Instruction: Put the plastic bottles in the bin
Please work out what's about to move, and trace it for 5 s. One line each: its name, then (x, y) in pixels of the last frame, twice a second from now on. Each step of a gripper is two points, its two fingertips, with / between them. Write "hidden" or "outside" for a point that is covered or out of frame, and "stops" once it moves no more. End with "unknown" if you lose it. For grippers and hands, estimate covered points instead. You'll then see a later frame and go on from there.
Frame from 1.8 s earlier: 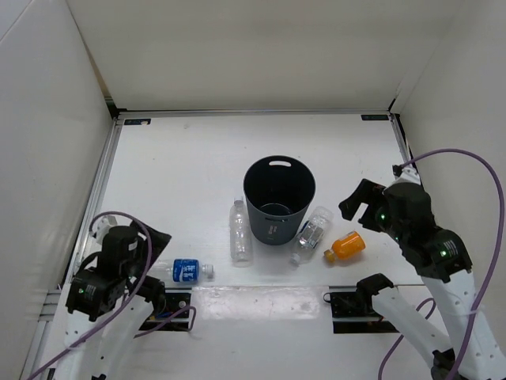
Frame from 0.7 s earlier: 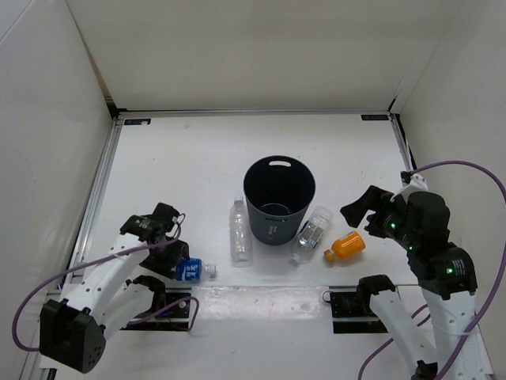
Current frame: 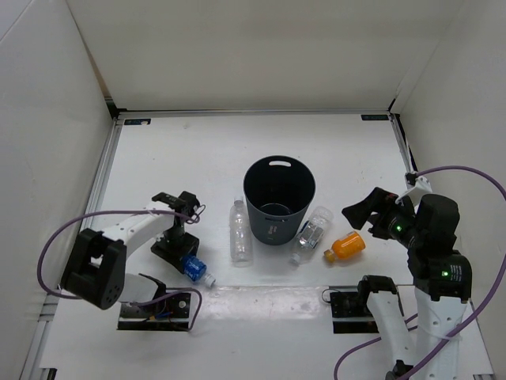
blue-label plastic bottle: (188, 264) (188, 228) (202, 144) hidden hidden (283, 206) stops
orange bottle: (345, 247) (345, 247) (345, 247) (345, 247) (345, 247) (345, 247) (345, 247) (345, 247) (341, 242) stops
robot's left gripper: (182, 272)/(192, 259) (181, 234)/(192, 220) (191, 134)/(209, 124) (262, 145)/(287, 148) (252, 158)/(284, 163) (173, 162)/(210, 159) (112, 198)/(147, 193) (122, 201)/(157, 200) (120, 202)/(154, 201) (118, 203)/(151, 201) (115, 203)/(149, 202)
robot's right gripper: (344, 209)/(367, 215) (344, 211)/(367, 217) (345, 214)/(368, 221) (350, 218)/(374, 228) (351, 227)/(372, 245) (347, 230)/(366, 252) (338, 232)/(357, 253) (333, 239)/(351, 258) (333, 235)/(348, 252) (334, 234)/(346, 248) (338, 235)/(350, 250)

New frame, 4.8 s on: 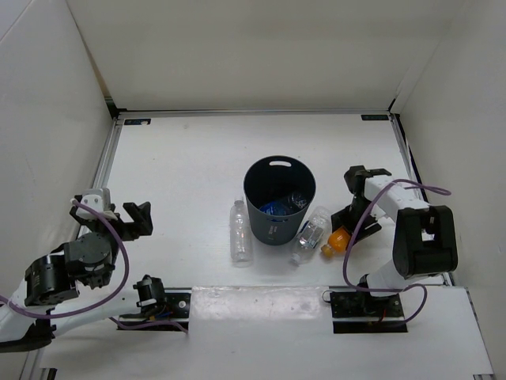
orange bottle: (339, 240) (346, 236) (357, 203) (346, 166) (283, 160) (291, 177) (285, 208) (285, 213) (287, 213) (287, 213) (293, 209)
robot's left gripper: (115, 203)/(148, 202) (116, 203)/(149, 203) (119, 203)/(153, 203) (116, 204)/(150, 201) (116, 203)/(151, 201) (116, 203)/(151, 201) (116, 203)/(151, 201) (128, 201)/(163, 201) (162, 209)/(194, 208) (198, 227)/(226, 226) (225, 233)/(251, 234)
robot's right gripper: (336, 234)/(348, 248) (339, 232)/(352, 248) (362, 195)/(377, 213) (341, 160)/(363, 164) (275, 166)/(299, 161) (279, 175)/(303, 171) (282, 169)/(315, 165) (354, 185)/(385, 188) (374, 211)/(408, 217) (381, 219)/(413, 224) (383, 221)/(415, 225)

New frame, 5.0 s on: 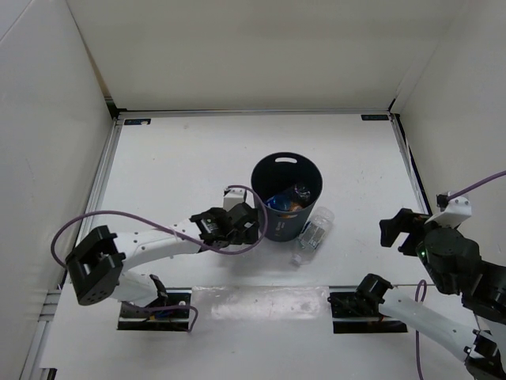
blue-label plastic bottle: (288, 198) (292, 192) (294, 188) (294, 188) (294, 188) (294, 188) (294, 188) (294, 188) hidden (296, 182) (296, 182)
orange bottle: (293, 209) (296, 203) (298, 199) (298, 199) (298, 199) (298, 199) (298, 199) (298, 199) (298, 199) hidden (300, 198)
tall clear bottle: (241, 230) (242, 229) (237, 225) (220, 215) (217, 187) (260, 141) (290, 143) (299, 149) hidden (276, 185) (276, 185)
dark grey bin: (286, 196) (289, 190) (290, 187) stops
robot's left gripper: (226, 233)/(252, 234) (231, 233)/(255, 232) (232, 235)/(250, 235) (213, 222)/(231, 221) (202, 193)/(223, 194) (256, 147)/(279, 155) (278, 149)/(299, 159) (286, 154)/(308, 165) (282, 150)/(311, 165) (292, 179)/(320, 206) (312, 243)/(327, 269)

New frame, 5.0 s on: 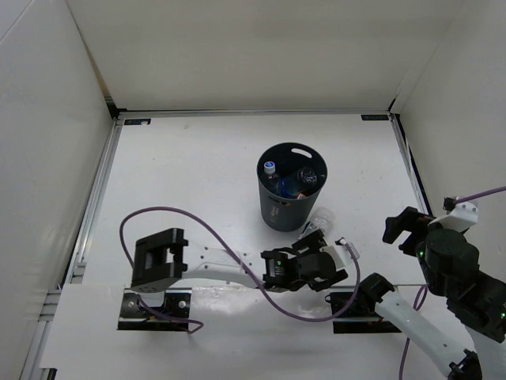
clear bottle with white label: (313, 236) (313, 236) hidden (308, 226) (299, 172) (290, 119) (301, 134) (303, 155) stops
robot's left gripper: (312, 243)/(327, 269) (318, 229)/(336, 250) (310, 222)/(330, 239) (310, 229)/(326, 242) (324, 170)/(347, 189) (278, 102)/(305, 112) (297, 123)/(327, 134) (274, 111)/(308, 123) (171, 156)/(207, 163) (119, 201)/(154, 198) (95, 216)/(125, 204)
robot's right gripper: (390, 218)/(422, 227) (392, 219)/(424, 229) (391, 219)/(423, 228) (391, 220)/(423, 228) (391, 220)/(423, 229) (391, 220)/(423, 228) (391, 221)/(423, 229) (392, 221)/(423, 229) (390, 221)/(422, 228) (374, 218)/(407, 221) (372, 218)/(405, 221)

